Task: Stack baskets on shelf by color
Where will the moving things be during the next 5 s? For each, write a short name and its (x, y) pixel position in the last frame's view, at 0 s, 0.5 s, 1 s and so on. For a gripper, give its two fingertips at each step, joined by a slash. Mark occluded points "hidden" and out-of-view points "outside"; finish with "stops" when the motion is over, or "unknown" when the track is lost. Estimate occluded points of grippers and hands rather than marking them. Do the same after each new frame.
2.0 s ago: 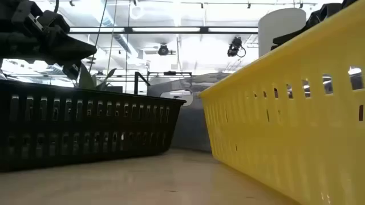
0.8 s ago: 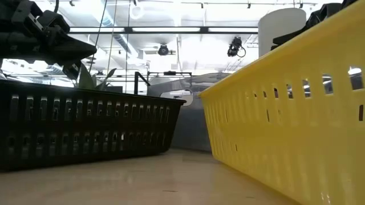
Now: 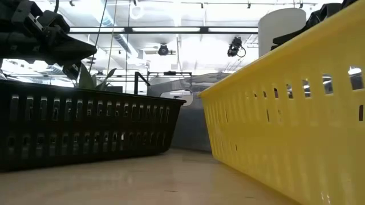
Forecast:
robot's right gripper: (272, 41)/(269, 48) (272, 41)/(269, 48) (272, 41)/(269, 48) (272, 41)/(269, 48) (272, 41)/(269, 48) (272, 41)/(269, 48) (272, 41)/(269, 48) (272, 36)/(270, 43) (274, 33)/(270, 42) (273, 38)/(270, 47) (273, 41)/(270, 49)

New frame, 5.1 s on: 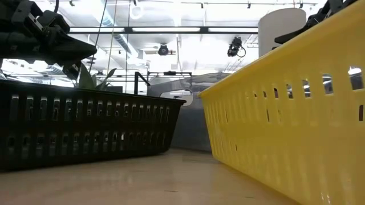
robot's right gripper: (274, 41)/(270, 49) (275, 39)/(271, 48) (311, 8)/(298, 21) (311, 11)/(298, 24) (311, 11)/(297, 24) (314, 10)/(300, 23) (303, 27)/(292, 40) (281, 13)/(274, 23) (260, 24)/(256, 32) (258, 31)/(253, 39) (257, 30)/(252, 38)

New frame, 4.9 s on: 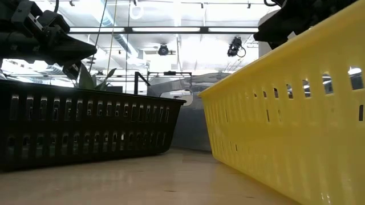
robot's right gripper: (257, 30)/(252, 38) (257, 30)/(252, 38) (257, 30)/(252, 38) (260, 28)/(254, 36) (258, 29)/(253, 37) (260, 25)/(254, 33) stops

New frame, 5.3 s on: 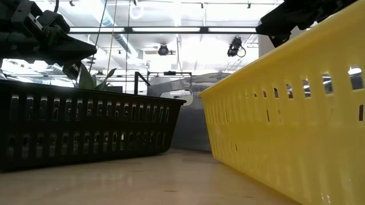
clear plastic bin: (210, 113) (210, 113) (210, 113) (210, 113) (210, 113) (210, 113) (210, 113) (210, 113) (210, 113) (212, 114) (220, 114)
robot's right gripper: (260, 22)/(254, 31) (258, 20)/(252, 29) (222, 21)/(217, 30) (210, 3)/(204, 14) outside/(192, 6) (201, 8)/(194, 22) (254, 75)/(235, 78) (261, 104)/(242, 101) (263, 113)/(246, 110) (256, 115)/(245, 113) (254, 117)/(254, 117)

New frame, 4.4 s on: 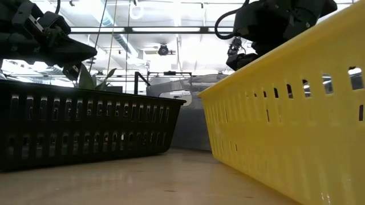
clear plastic bin: (210, 113) (218, 114) (223, 110) (223, 98) (228, 77) (240, 47) (254, 24) (268, 14) (278, 14) (288, 14) (302, 16)
robot's right gripper: (256, 114)/(242, 111) (255, 117)/(252, 117) (254, 117)/(254, 117) (249, 98)/(249, 98) (249, 76)/(249, 76) (256, 39)/(256, 39) (281, 1)/(280, 1) outside outside outside outside

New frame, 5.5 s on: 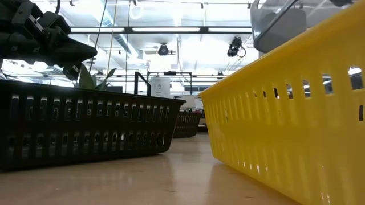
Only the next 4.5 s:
clear plastic bin: (317, 20) (328, 20) (333, 18) (333, 19) (333, 24) (335, 38) (338, 48) (340, 50) (343, 55) (346, 61)

